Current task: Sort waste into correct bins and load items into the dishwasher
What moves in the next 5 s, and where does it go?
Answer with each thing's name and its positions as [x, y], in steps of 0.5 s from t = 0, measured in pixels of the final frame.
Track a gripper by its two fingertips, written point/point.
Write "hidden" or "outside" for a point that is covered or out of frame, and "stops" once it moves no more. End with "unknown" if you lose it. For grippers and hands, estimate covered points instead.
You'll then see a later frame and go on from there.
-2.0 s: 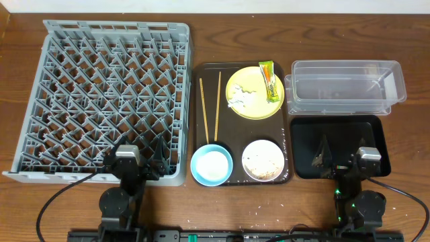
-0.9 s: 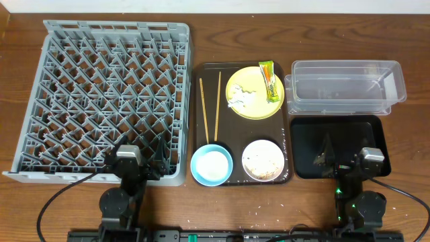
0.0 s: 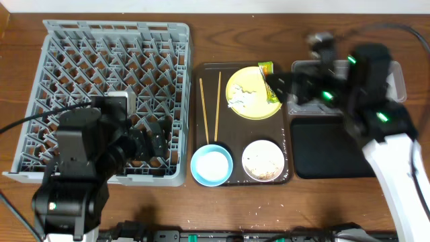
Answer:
crumpled white napkin: [241, 98] hidden hidden [316, 85] [321, 95] [327, 92] [327, 92] [322, 96] [324, 93] hidden [324, 93]
green and orange snack wrapper: [269, 81] [269, 81] hidden [264, 87] [264, 87] [264, 87] [265, 90] [329, 92] [334, 89] hidden [334, 89]
robot's left gripper: [136, 109]/[173, 114] [137, 111]/[174, 115] [137, 110]/[174, 115] [137, 110]/[174, 115] [137, 110]/[174, 115] [137, 110]/[174, 115] [137, 110]/[174, 115] [137, 110]/[174, 115] [138, 113]/[174, 117] [148, 114]/[178, 116] [142, 116]/[176, 115]
robot's right gripper: [262, 73]/[289, 66] [227, 95]/[251, 89] [245, 99]/[245, 99] [310, 64]/[310, 64] [308, 72]/[325, 76] [257, 83]/[273, 79] [267, 89]/[267, 89] [332, 76]/[332, 76] [319, 71]/[337, 82] [254, 105]/[270, 102] [218, 159]/[231, 150]

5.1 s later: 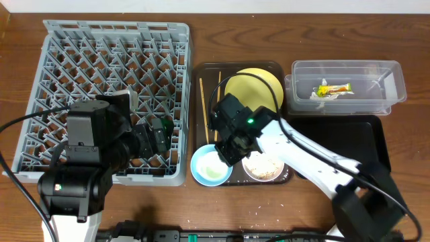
white cup: [212, 165] [226, 131] [219, 126] [212, 120] [177, 125] [114, 140] hidden hidden hidden hidden [86, 157]
robot's left gripper: [142, 116]/[176, 115] [146, 106]/[180, 104] [201, 95]/[213, 102] [211, 112]/[211, 120] [198, 102]/[203, 106] [78, 147]/[96, 126] [65, 155]/[82, 131] [72, 150]/[88, 127] [143, 115]/[172, 113] [169, 117]/[198, 120] [165, 119]/[194, 122]
robot's right gripper: [222, 160]/[230, 154] [237, 125]/[237, 125] [241, 94]/[241, 94] [212, 104]/[212, 104] [239, 92]/[251, 80] [238, 118]/[259, 109] [238, 119]/[260, 109] [238, 119]/[261, 110] [244, 115]/[262, 113] [245, 144]/[259, 142] [243, 152]/[249, 153]

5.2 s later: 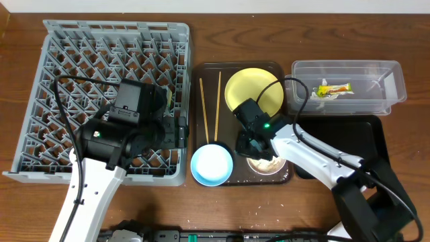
pale pink bowl: [266, 155] [284, 143] [305, 130] [311, 127] [312, 122] [312, 124] [311, 125] [297, 131] [275, 143] [260, 150] [259, 151]
rice and food scraps: [266, 158] [284, 146] [307, 138] [316, 148] stops
robot's left gripper: [165, 120]/[194, 122] [165, 120]/[194, 123] [165, 121]/[194, 123] [165, 121]/[194, 123] [165, 121]/[194, 123] [165, 122]/[194, 124] [165, 122]/[194, 124] [164, 122]/[194, 124] [166, 111]/[195, 113] [187, 92]/[212, 96] [218, 98]/[235, 104]
robot's right gripper: [246, 152]/[247, 152] [256, 140]/[256, 140] [298, 127]/[298, 127] [310, 127]/[310, 127] [311, 126]/[311, 126] [312, 125]/[312, 125] [311, 125]/[311, 125] [302, 132]/[302, 132] [259, 154]/[259, 154] [261, 125]/[274, 123] [284, 118]/[297, 118]

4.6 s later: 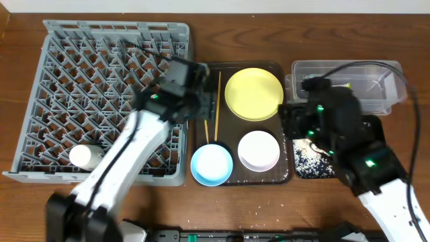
wooden chopstick: [218, 106] [218, 106] [217, 109] [187, 108] [173, 110] stops
wooden chopstick: [204, 111] [204, 111] [203, 111] [203, 111] [203, 111] [205, 111] [210, 111] [213, 111] [177, 113] [171, 122] [171, 122]
robot's left gripper: [200, 92]/[223, 96] [219, 101]/[233, 105] [224, 104]/[225, 104] [194, 92]/[195, 92] [175, 90]/[184, 91] [207, 93]/[218, 95] [208, 101]/[218, 102] [220, 102]/[221, 102] [184, 87]/[186, 87] [191, 99]/[205, 101] [241, 123]/[255, 128]
robot's right gripper: [279, 108]/[293, 107] [284, 118]/[297, 119] [283, 119]/[295, 119] [282, 119]/[295, 119] [282, 119]/[295, 119] [281, 118]/[295, 118] [281, 117]/[295, 117] [281, 117]/[295, 117] [281, 115]/[294, 116] [280, 116]/[295, 116] [276, 118]/[299, 118]

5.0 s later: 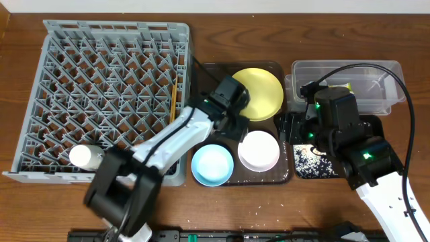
pale pink bowl: [259, 151] [254, 145] [168, 98] [124, 79] [131, 87] [146, 96] [151, 98] [153, 99] [153, 99] [153, 99] hidden
light blue bowl: [212, 165] [212, 165] [212, 165] [212, 165] [212, 165] [212, 165] [215, 162] [220, 156] [222, 153] [228, 154] [190, 121]
robot's left gripper: [241, 123]/[255, 128] [248, 135]/[249, 136] [175, 80]/[176, 80] [110, 76]/[111, 76] [128, 77]/[131, 78] [157, 90]/[177, 93] [219, 135]/[220, 135] [246, 150]/[249, 150] [210, 130]/[223, 132] [218, 145]/[219, 145] [190, 109]/[191, 109]

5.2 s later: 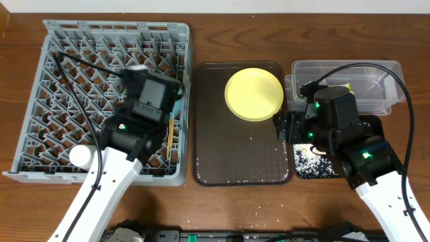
light blue bowl: [163, 99] [140, 95] [118, 90] [108, 88] [114, 92] [119, 98] [124, 103] stops
yellow plate: [254, 95] [254, 95] [254, 95] [254, 95] [254, 95] [254, 95] [254, 95] [254, 101] [253, 111] [254, 117] [257, 118]
robot's left gripper: [136, 91]/[137, 90] [84, 79]/[85, 78] [96, 84]/[97, 84] [94, 83]/[94, 83] [109, 85]/[114, 85] [120, 91]/[143, 91] [230, 93]/[249, 95] [240, 107]/[244, 107] [214, 82]/[215, 82] [222, 105]/[237, 105] [236, 114]/[237, 114]

